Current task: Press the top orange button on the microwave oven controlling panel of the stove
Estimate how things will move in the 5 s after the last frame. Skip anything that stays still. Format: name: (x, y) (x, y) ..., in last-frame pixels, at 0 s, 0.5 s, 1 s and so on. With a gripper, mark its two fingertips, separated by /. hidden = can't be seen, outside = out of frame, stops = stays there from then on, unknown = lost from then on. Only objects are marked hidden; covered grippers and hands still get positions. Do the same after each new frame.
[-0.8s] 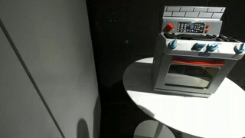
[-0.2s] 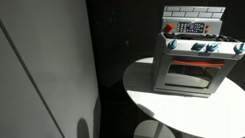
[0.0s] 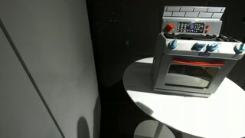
black robot gripper: outside outside (221, 20)/(243, 21) (219, 20)/(243, 21) (219, 20)/(243, 22) (218, 21)/(243, 22) (215, 17)/(239, 19) (213, 18)/(236, 20) (213, 22)/(235, 24) (212, 25)/(234, 26) (211, 26)/(233, 27)

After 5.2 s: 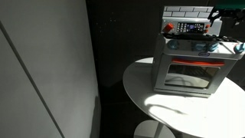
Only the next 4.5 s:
black robot gripper: (211, 26)/(232, 28) (208, 27)/(230, 28) (206, 28)/(228, 28) (206, 27)/(228, 28) (206, 27)/(227, 28) (207, 23)/(228, 24) (211, 21)/(233, 22) (219, 19)/(243, 20) outside outside

